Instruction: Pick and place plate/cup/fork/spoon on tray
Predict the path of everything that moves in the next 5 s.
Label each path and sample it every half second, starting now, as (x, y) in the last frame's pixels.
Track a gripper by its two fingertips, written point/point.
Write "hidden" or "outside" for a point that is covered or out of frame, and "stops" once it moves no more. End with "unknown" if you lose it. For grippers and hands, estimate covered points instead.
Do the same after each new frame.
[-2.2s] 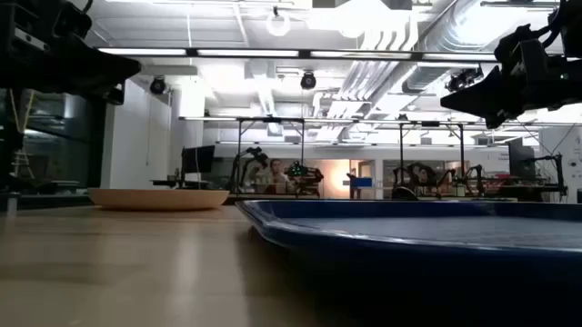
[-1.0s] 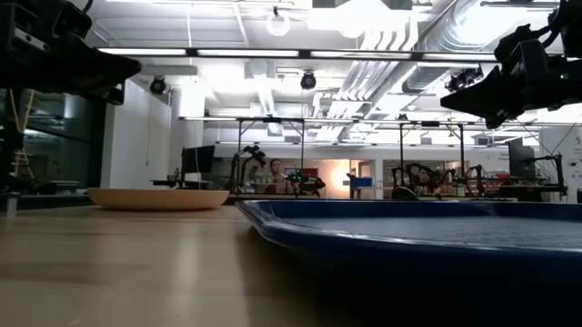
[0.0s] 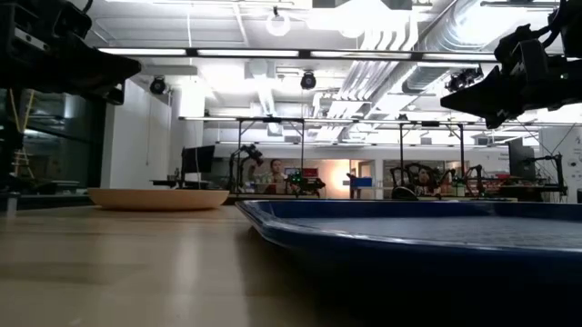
peach round plate: (158, 199) (158, 199) (158, 199) (158, 199) (158, 199) (158, 199) (194, 169) (255, 118) (332, 45) (444, 124) (483, 209)
robot's left gripper: (139, 68)/(139, 68) (139, 68)/(139, 68) (142, 52)/(142, 52) (181, 67)/(183, 62) (183, 166)/(194, 165) (182, 201)/(194, 202) (185, 199)/(186, 199) (261, 100)/(261, 100) (301, 11)/(301, 11) (441, 128)/(441, 128) (446, 221)/(445, 223)

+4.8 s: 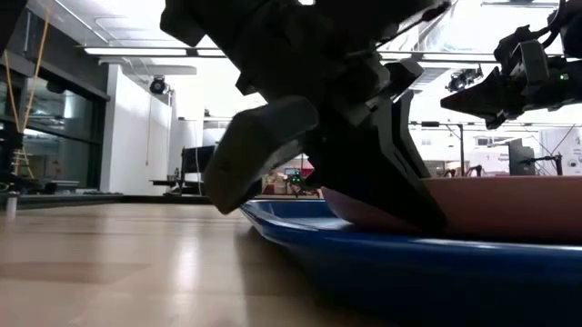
robot's left gripper: (443, 223)/(443, 223) (473, 194)/(473, 199) (484, 158)/(485, 174) (460, 168)/(463, 173) (440, 208)/(440, 208) (466, 185)/(466, 185) (367, 100)/(367, 100) (251, 97)/(251, 97) (239, 105)/(239, 105) stops
robot's right gripper: (441, 102)/(441, 102) (441, 102)/(441, 102) (441, 102)/(441, 102) (441, 102)/(441, 102) (441, 102)/(441, 102) (441, 102)/(441, 102) (441, 102)/(441, 102) (441, 102)/(441, 102) (441, 102)/(441, 102) (445, 49)/(445, 49) (434, 23)/(430, 36)

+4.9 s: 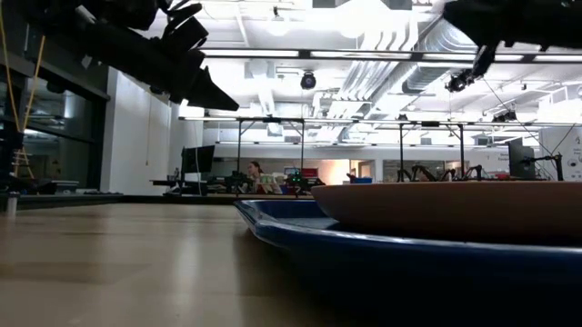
blue faceted translucent cup: hidden hidden hidden hidden hidden hidden hidden hidden (476, 56) (471, 82) (512, 119)
robot's left gripper: (238, 107)/(238, 107) (240, 101)/(240, 101) (244, 90)/(244, 90) (246, 82)/(246, 82) stops
robot's right gripper: (441, 9)/(439, 16) outside/(530, 34) outside outside outside outside outside outside outside (488, 80)/(488, 80) (535, 92)/(535, 92)

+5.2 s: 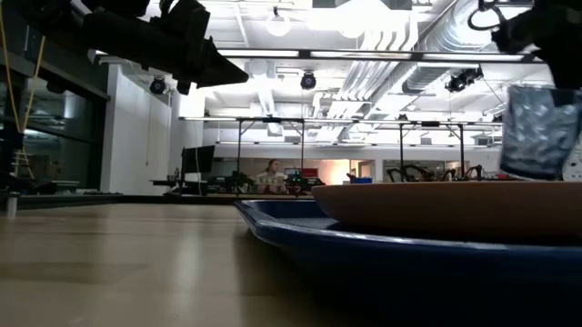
blue faceted translucent cup: (542, 133) (540, 146) (538, 158) (533, 166) stops
robot's right gripper: (569, 106)/(569, 106) (564, 124)/(564, 124) (558, 130)/(558, 130) (545, 138)/(545, 138) (550, 141)/(550, 141) (550, 141)/(550, 141) (546, 142)/(558, 141) (537, 108)/(548, 110) (455, 15)/(454, 34) outside/(382, 8) (360, 37)/(366, 45)

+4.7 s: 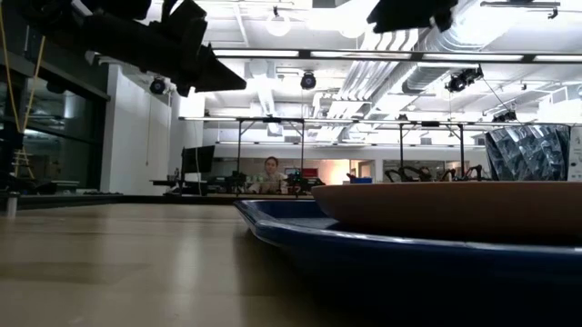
robot's left gripper: (246, 84)/(246, 84) (220, 94)/(219, 90) (22, 163)/outside outside outside outside outside (17, 187)/(17, 187) (14, 176)/outside (6, 197)/(5, 191) outside
robot's right gripper: (366, 24)/(372, 32) (361, 39)/(366, 47) (362, 42)/(367, 49) (364, 44)/(369, 52) (365, 47)/(370, 54) (366, 48)/(371, 55) (366, 48)/(371, 56) (366, 48)/(371, 56) (368, 50)/(372, 57) (363, 76)/(367, 81) (361, 84)/(366, 87)

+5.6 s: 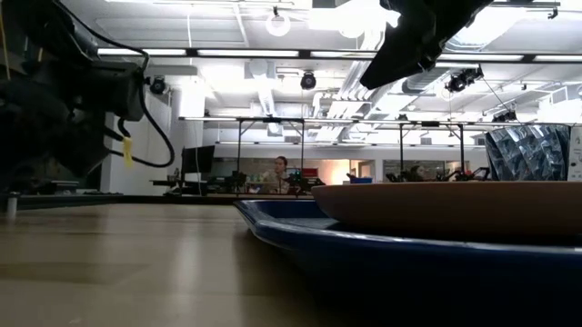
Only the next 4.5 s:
peach round plate: (469, 211) (469, 211) (471, 211) (477, 211) (482, 211) stops
metal spoon with wooden handle: hidden hidden (249, 90) (303, 163) (303, 159) (310, 171) (325, 207) (323, 220) (312, 223) (309, 223)
robot's left gripper: outside (120, 93)/(120, 93) (227, 76)/(227, 76) (277, 108)/(277, 108) (282, 107)/(282, 107) (279, 128)/(279, 128) (276, 180)/(276, 180) (271, 212)/(273, 210) (271, 202)/(275, 194) (278, 110)/(285, 105)
robot's right gripper: (361, 84)/(366, 87) (365, 74)/(368, 80) (381, 25)/(383, 38) (393, 8)/(393, 23) (393, 7)/(394, 22) (393, 7)/(394, 22) (393, 9)/(395, 24) (393, 9)/(395, 23) (393, 8)/(395, 23) (385, 15)/(388, 28)

